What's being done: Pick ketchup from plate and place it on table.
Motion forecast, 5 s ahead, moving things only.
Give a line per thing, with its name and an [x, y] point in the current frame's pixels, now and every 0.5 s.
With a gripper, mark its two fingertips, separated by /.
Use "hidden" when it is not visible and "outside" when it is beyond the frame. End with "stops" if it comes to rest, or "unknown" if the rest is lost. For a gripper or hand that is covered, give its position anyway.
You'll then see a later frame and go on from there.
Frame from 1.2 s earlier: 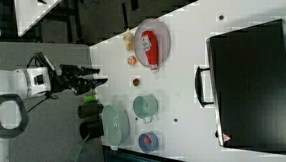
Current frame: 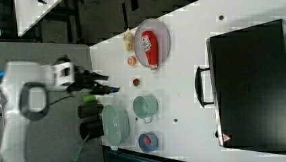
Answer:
red plush ketchup bottle: [150, 49] [150, 49] [150, 49] [150, 49] [150, 49] [147, 48] [140, 46] [120, 49] [119, 59] [141, 76] [162, 93]
black robot gripper: [109, 78]/[119, 90] [135, 77]/[142, 79] [141, 65]/[149, 65] [147, 54]/[156, 53] [149, 53]/[158, 51] [147, 51]/[157, 50] [140, 50]/[150, 48] [122, 55]/[132, 53] [120, 66]/[130, 65] [140, 81]/[150, 83] [160, 97]/[169, 101]

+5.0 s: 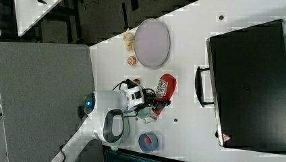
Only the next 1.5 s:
red plush ketchup bottle: [164, 94] [172, 87] stops
black robot gripper: [162, 98]/[171, 102] [157, 89]/[168, 99] [146, 84]/[158, 94] [138, 80]/[150, 91]

